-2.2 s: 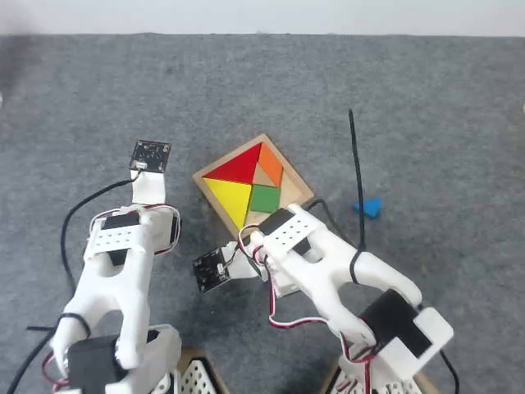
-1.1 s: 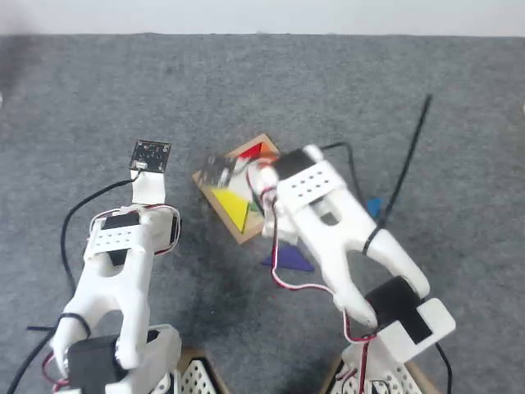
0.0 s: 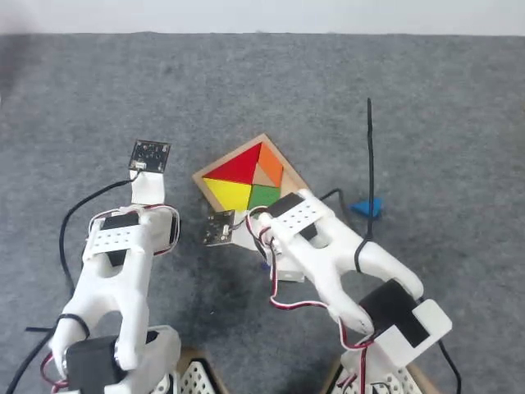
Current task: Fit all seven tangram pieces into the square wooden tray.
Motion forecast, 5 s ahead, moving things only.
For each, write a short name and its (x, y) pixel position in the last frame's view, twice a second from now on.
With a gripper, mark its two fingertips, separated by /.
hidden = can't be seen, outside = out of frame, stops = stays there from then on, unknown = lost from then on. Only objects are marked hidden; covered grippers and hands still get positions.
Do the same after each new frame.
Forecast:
purple triangle piece: (289, 260) (288, 262) (302, 210) (286, 186) (277, 178) (264, 187) (274, 191) (287, 191) (291, 189) (286, 194) (287, 192)
right gripper: (286, 269)/(290, 252) (285, 268)/(290, 255) (295, 210)/(305, 203) (280, 184)/(291, 181) (272, 175)/(283, 174) (257, 184)/(269, 183) (263, 187)/(277, 184) (273, 178)/(287, 177) (289, 174)/(303, 173) (281, 176)/(296, 174) (299, 166)/(316, 163)

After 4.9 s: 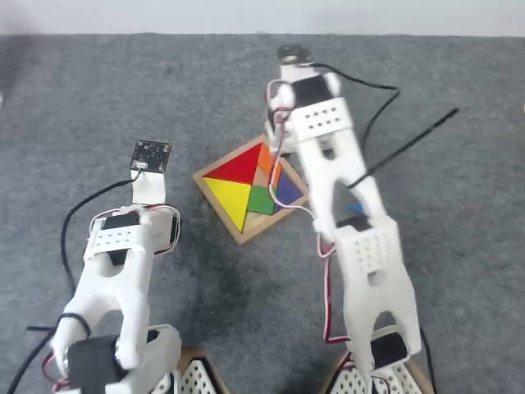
blue triangle piece: (369, 208) (369, 208) (373, 207) (372, 204) (366, 203) (353, 197) (349, 198) (347, 198) (363, 191) (369, 180) (374, 172)
right gripper: (288, 156)/(304, 154) (343, 208)/(367, 199) (362, 216)/(384, 208) (363, 195)/(381, 209) (360, 194)/(376, 206) (354, 185)/(368, 196) (342, 198)/(359, 204) (338, 200)/(356, 206) (347, 186)/(364, 198) (369, 169)/(383, 180) (372, 161)/(390, 169)

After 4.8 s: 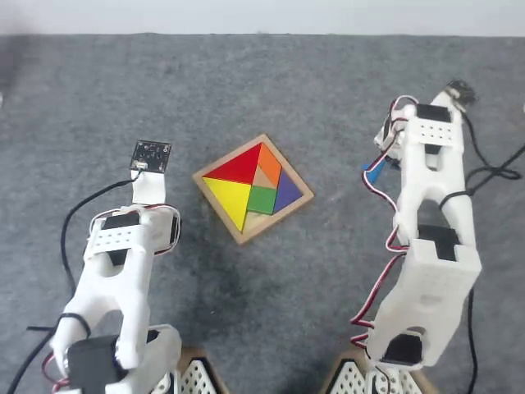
blue triangle piece: (374, 172) (374, 172) (373, 172) (371, 171) (371, 169) (359, 173) (307, 191) (257, 210) (252, 217) (254, 219) (255, 220)
left gripper: (153, 231)/(166, 231) (153, 231)/(166, 231) (153, 231)/(166, 231) (153, 231)/(166, 231) (153, 231)/(166, 231) (153, 231)/(166, 231) (153, 231)/(166, 231) (150, 231)/(163, 231) (124, 230)/(136, 227) (123, 230)/(135, 227) (127, 224)/(138, 221)
right gripper: (386, 158)/(397, 168) (351, 166)/(379, 171) (355, 165)/(380, 169) (359, 165)/(380, 168) (359, 165)/(377, 167) (348, 168)/(365, 169) (294, 185)/(312, 183) (245, 199)/(262, 204) (241, 206)/(257, 212) (240, 209)/(255, 215) (239, 205)/(256, 211)

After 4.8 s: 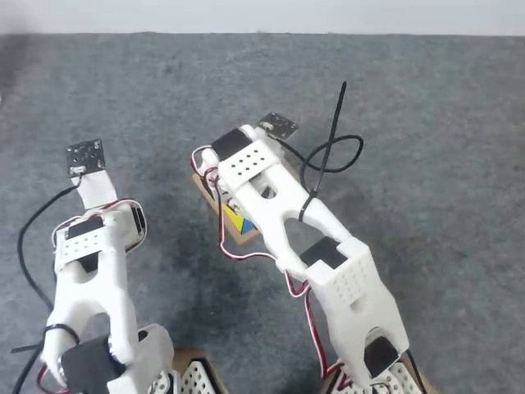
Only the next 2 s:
left gripper: (123, 230)/(135, 227) (133, 215)/(142, 212) (153, 206)/(160, 204) (173, 229)/(180, 227) (178, 247)/(185, 245)
right gripper: (238, 211)/(253, 217) (241, 197)/(259, 201) (252, 197)/(270, 199) (284, 219)/(298, 220) (333, 237)/(344, 237)

